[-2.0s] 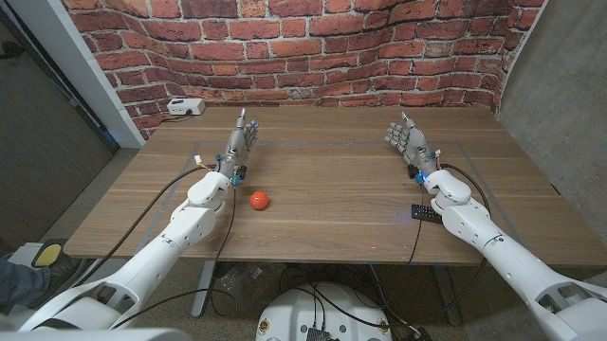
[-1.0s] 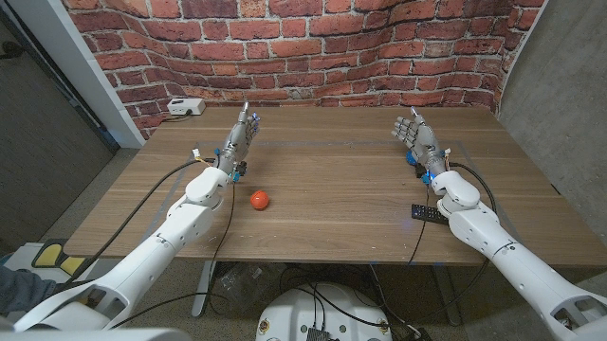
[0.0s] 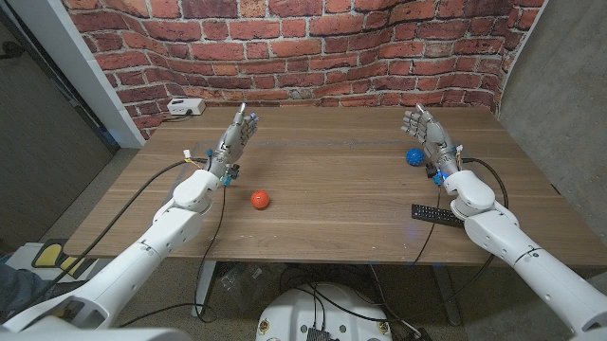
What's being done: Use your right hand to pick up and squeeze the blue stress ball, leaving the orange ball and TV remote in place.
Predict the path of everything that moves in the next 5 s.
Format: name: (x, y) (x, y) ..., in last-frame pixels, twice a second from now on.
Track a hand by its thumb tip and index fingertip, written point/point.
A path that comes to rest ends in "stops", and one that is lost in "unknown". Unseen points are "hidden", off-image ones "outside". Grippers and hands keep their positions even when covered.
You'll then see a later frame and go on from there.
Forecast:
right robot hand: (417, 105)/(405, 113) (422, 106)/(412, 113) (425, 108)/(418, 115) (423, 111)/(420, 117) (420, 112)/(423, 117) (417, 116)/(422, 113) (414, 121)/(423, 114) (410, 126)/(422, 117) (409, 130)/(420, 119) (408, 133)/(419, 121) (407, 134)/(418, 122)

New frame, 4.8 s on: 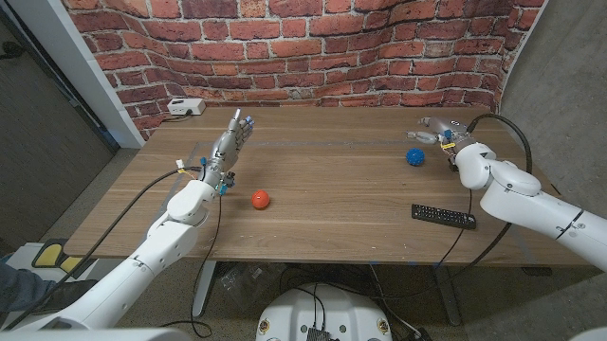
right robot hand: (408, 134)/(418, 121) (406, 134)/(418, 124) (406, 138)/(419, 128) (407, 141)/(419, 132) (407, 146)/(420, 135) (407, 150)/(419, 139) (407, 154)/(418, 142) (407, 158)/(418, 144) (407, 162)/(417, 146) (407, 158)/(417, 143) (408, 154)/(416, 138)

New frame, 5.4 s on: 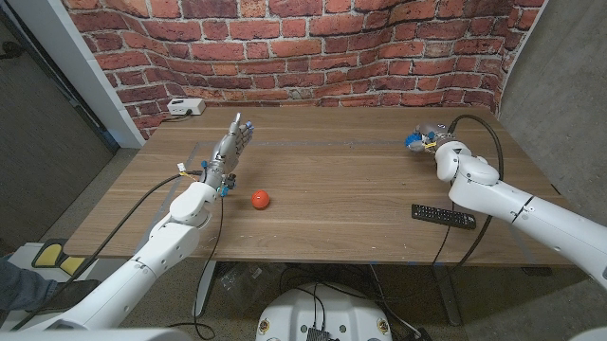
blue spiky stress ball: (414, 141) (414, 131) (414, 123) (415, 119) stops
right robot hand: (408, 147)/(414, 132) (406, 138)/(414, 121) (407, 131)/(414, 113) (408, 127)/(414, 109) stops

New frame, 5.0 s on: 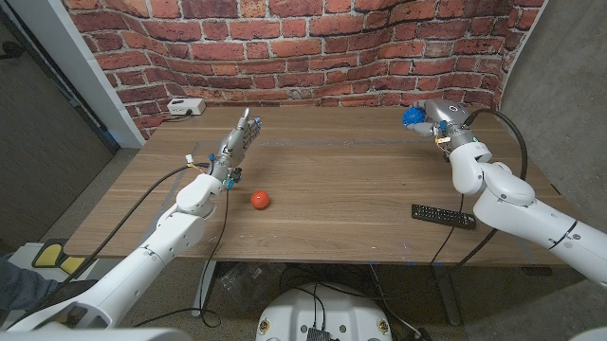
blue spiky stress ball: (414, 117) (414, 121) (414, 128) (418, 135) (418, 142) (418, 148) (417, 152) stops
right robot hand: (406, 126)/(413, 105) (406, 130)/(413, 110) (408, 134)/(414, 117) (412, 141)/(419, 125) (411, 147)/(419, 131) (410, 154)/(419, 137) (409, 159)/(419, 142) (407, 161)/(419, 143) (405, 159)/(420, 142) (404, 153)/(421, 138) (403, 142)/(418, 129)

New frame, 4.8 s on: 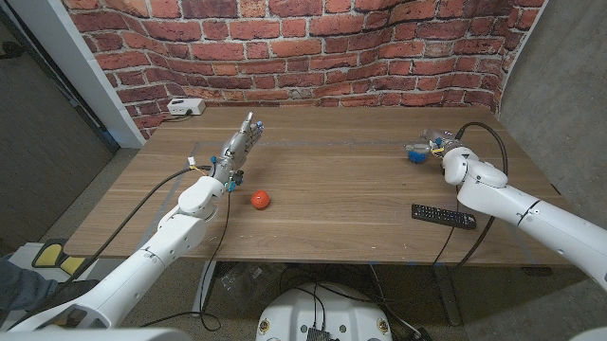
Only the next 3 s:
right robot hand: (405, 147)/(421, 134) (400, 135)/(413, 123) (393, 123)/(405, 116) (389, 112)/(396, 111) (393, 107)/(392, 117) (399, 105)/(390, 111) (401, 105)/(389, 112)

